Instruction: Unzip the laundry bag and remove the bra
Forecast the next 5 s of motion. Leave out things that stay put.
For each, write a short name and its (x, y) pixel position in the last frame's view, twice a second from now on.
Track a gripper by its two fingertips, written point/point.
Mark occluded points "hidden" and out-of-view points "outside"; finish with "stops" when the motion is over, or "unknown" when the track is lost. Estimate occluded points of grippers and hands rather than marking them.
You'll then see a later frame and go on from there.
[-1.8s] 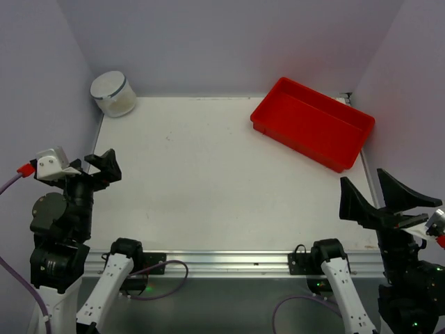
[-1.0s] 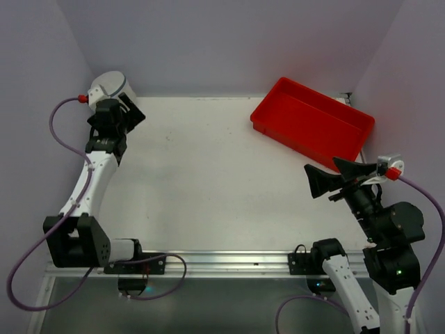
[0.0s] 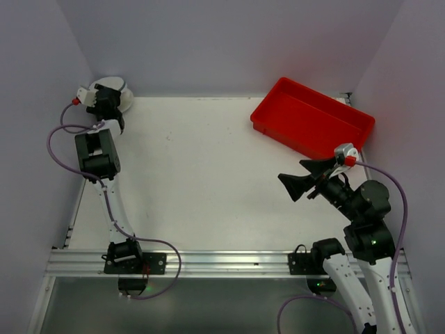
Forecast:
white mesh laundry bag: (113, 95) (113, 97) (156, 128) (191, 152) (200, 170) (198, 176) (200, 176) (200, 180) (197, 186) (195, 189) (195, 189)
robot's left gripper: (104, 102)/(109, 88) (113, 101)/(113, 101) (155, 116)/(155, 115) (193, 164)/(194, 164) (201, 174)/(205, 170) (171, 175)/(187, 166) (161, 165)/(183, 159) (187, 165)/(191, 164) (192, 178)/(192, 178) stops
robot's right gripper: (280, 174)/(299, 162) (277, 179)/(295, 165) (275, 182)/(291, 172) (263, 185)/(276, 179) (255, 184)/(269, 178) (242, 197)/(257, 190) (235, 202)/(250, 194) (229, 204)/(244, 195) (201, 206)/(215, 196) (186, 211)/(194, 206) (188, 204)/(195, 202)

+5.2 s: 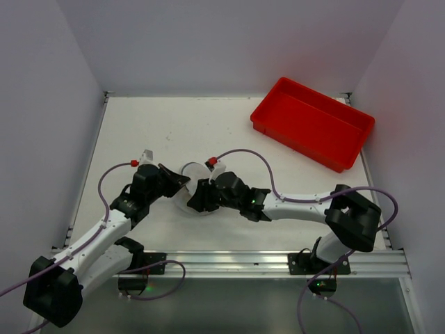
white mesh laundry bag: (195, 189) (195, 187) (195, 185) (196, 182) (198, 182) (204, 180) (204, 179) (204, 178) (203, 172) (203, 168) (206, 171)
robot's left gripper: (189, 179)/(189, 179) (189, 178)/(189, 178) (190, 177)/(190, 177) (190, 175)/(190, 175) (189, 175)/(189, 175) (193, 170)/(193, 170) (179, 166)/(196, 158) (190, 184)/(196, 180) (195, 171)/(195, 171) (198, 174)/(198, 174) (200, 172)/(200, 172)
robot's right gripper: (188, 203)/(194, 201) (190, 202)/(195, 201) (191, 201)/(194, 201) (192, 197)/(194, 197) (203, 194)/(203, 194) (222, 194)/(222, 194) (205, 193)/(205, 193) (200, 192)/(200, 192) (218, 198)/(218, 198) (203, 197)/(212, 194) (201, 190)/(211, 189)

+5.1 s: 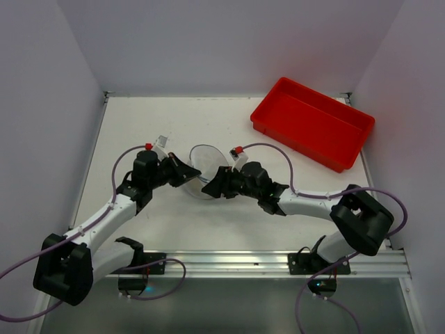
white mesh laundry bag: (207, 172) (206, 173) (206, 174) (210, 174) (221, 173) (217, 178) (215, 177) (213, 174) (207, 179) (209, 176) (206, 173)
robot's left gripper: (200, 172)/(200, 172) (201, 175)/(201, 175) (201, 176)/(201, 176) (201, 171)/(201, 171) (186, 159)/(204, 156) (193, 178)/(204, 174) (200, 170)/(200, 170) (184, 156)/(204, 153) (191, 173)/(199, 170) (190, 165)/(190, 165) (184, 153)/(203, 152)
robot's right gripper: (202, 189)/(212, 188) (202, 187)/(209, 186) (206, 187)/(208, 187) (217, 187)/(217, 187) (210, 189)/(210, 189) (196, 186)/(196, 186) (211, 193)/(211, 193) (208, 189)/(208, 189) (190, 184)/(190, 184) (227, 188)/(227, 188) (214, 193)/(214, 193)

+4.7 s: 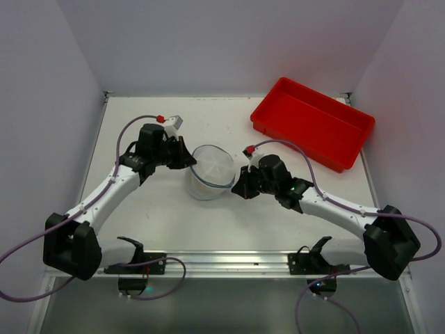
white mesh laundry bag: (210, 173) (202, 173) (201, 173) (200, 177) (200, 179) (199, 180) (199, 180) (199, 180) (200, 177) (218, 177) (248, 200)
robot's left gripper: (195, 161)/(196, 161) (176, 166)/(195, 161) (181, 183)/(195, 175) (192, 178)/(192, 178) (185, 191)/(201, 184) (157, 177)/(177, 168) (133, 187)/(153, 174) (137, 184)/(157, 173) (148, 181)/(166, 171) (158, 177)/(173, 169) (181, 179)/(197, 175)
robot's right gripper: (232, 190)/(232, 190) (200, 185)/(200, 185) (193, 187)/(193, 187) (216, 185)/(216, 185) (226, 183)/(237, 178) (200, 178)/(219, 162) (176, 190)/(184, 178) (178, 185)/(182, 180) (182, 177)/(182, 177) (204, 172)/(204, 172) (251, 185)/(251, 185)

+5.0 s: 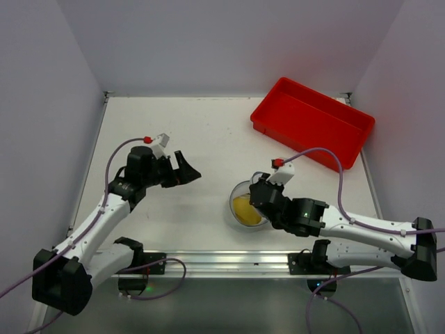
white mesh laundry bag: (250, 202) (249, 201) (240, 198) (227, 194) (225, 195) (223, 196) (221, 193) (220, 193) (220, 197) (220, 201) (220, 202)
yellow bra: (248, 209) (247, 208) (235, 199) (212, 190) (205, 193) (202, 194) (201, 191) (200, 191) (200, 192) (211, 159) (260, 107)
robot's left gripper: (184, 178)/(201, 175) (225, 182)/(240, 185) (225, 183)/(225, 183) (201, 175)/(201, 175) (194, 182)/(194, 182) (188, 186)/(188, 186) (187, 186)/(187, 186) (188, 187)/(188, 187) (183, 185)/(183, 185) stops
robot's right gripper: (252, 186)/(252, 186) (250, 186)/(250, 186) (252, 186)/(252, 186) (258, 198)/(271, 202) (205, 186)/(226, 179) (191, 204)/(208, 190) (192, 194)/(210, 183) (200, 188)/(200, 188) (202, 190)/(202, 190) (219, 151)/(219, 151) (279, 80)/(279, 80)

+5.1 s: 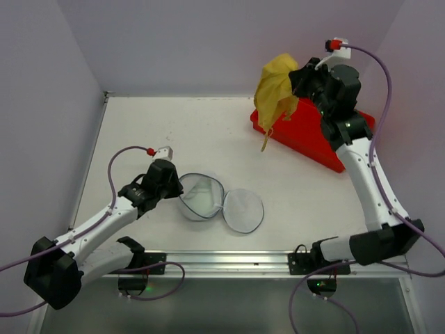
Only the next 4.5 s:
white mesh laundry bag: (220, 202) (221, 202) (222, 202) (222, 202) (221, 203) (219, 204) (217, 206) (216, 205) (222, 193) (229, 198)
yellow bra: (276, 93) (296, 105) (290, 117) (287, 119) stops
pale green bra: (200, 199) (200, 199) (201, 199) (201, 199) (200, 200) (198, 201) (199, 202) (205, 195) (214, 157) (214, 115)
robot's right gripper: (293, 72)/(293, 72) (305, 82)/(305, 82) (285, 99)/(297, 103) (245, 116)/(265, 116) (189, 198)/(203, 186) (190, 207)/(206, 194) (197, 202)/(198, 202) (208, 193)/(208, 193) (224, 146)/(224, 146) (227, 98)/(227, 98)

